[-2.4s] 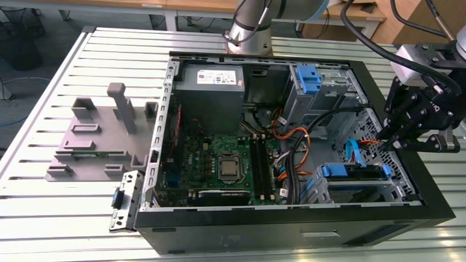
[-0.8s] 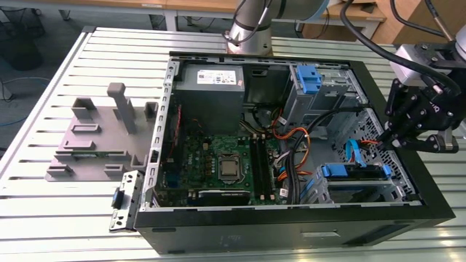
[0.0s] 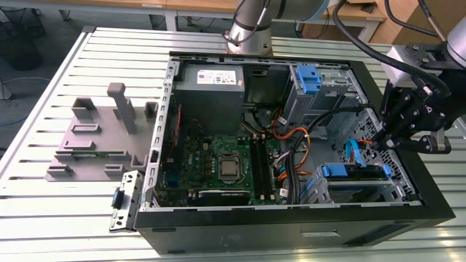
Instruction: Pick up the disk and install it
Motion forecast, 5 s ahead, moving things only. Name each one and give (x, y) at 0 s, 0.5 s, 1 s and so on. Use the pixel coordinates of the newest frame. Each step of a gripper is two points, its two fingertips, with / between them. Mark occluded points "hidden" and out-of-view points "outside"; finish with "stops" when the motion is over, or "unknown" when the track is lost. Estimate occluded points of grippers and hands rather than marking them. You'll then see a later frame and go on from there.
power cable with black connector: (368, 143) (369, 145) (370, 148) (371, 150) (371, 152) (371, 154) stops
black robot gripper: (371, 140)/(372, 148) (371, 144)/(373, 151) (372, 149)/(374, 155) (373, 153)/(374, 159) (373, 156)/(374, 161) (373, 158)/(374, 164) (372, 160)/(373, 166) stops

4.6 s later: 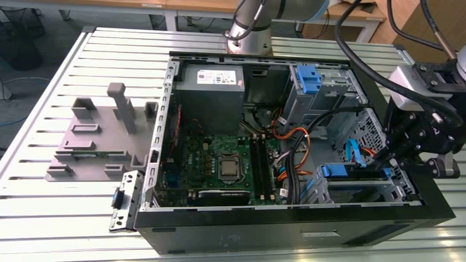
black robot gripper: (371, 162)/(372, 167) (369, 162)/(370, 167) (368, 161)/(370, 167) (368, 160)/(371, 168) (369, 158)/(372, 168) (369, 156)/(372, 166) (370, 153)/(373, 164) (370, 150)/(374, 161) (371, 147)/(374, 158) (374, 146)/(377, 157) (376, 146)/(380, 157)

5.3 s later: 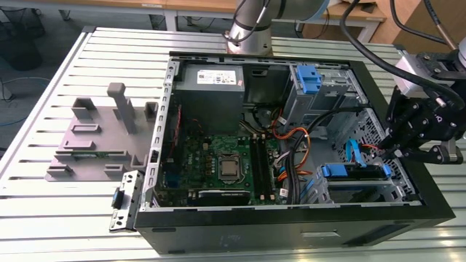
black robot gripper: (377, 146)/(381, 156) (377, 148)/(379, 156) (376, 149)/(378, 155) (376, 149)/(377, 155) (374, 149)/(375, 155) (371, 149)/(373, 156) (371, 151)/(372, 157) (370, 152)/(372, 158) (370, 153)/(371, 159) (370, 156)/(371, 162) (371, 159)/(372, 165)

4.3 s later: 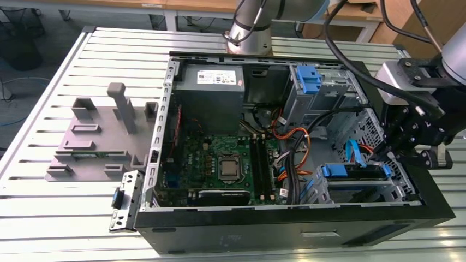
black robot gripper: (369, 154)/(371, 160) (370, 158)/(372, 164) (371, 162)/(373, 167) (372, 163)/(373, 169) stops

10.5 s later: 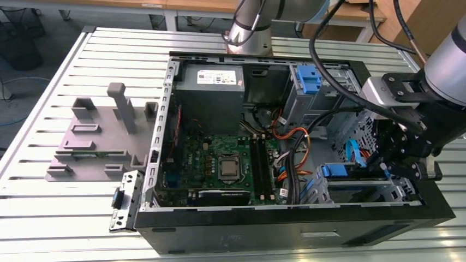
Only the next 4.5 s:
black robot gripper: (366, 162)/(367, 169) (366, 162)/(367, 168) (366, 162)/(368, 168) (368, 162)/(369, 168) (368, 161)/(371, 169) (368, 159)/(372, 170) stops

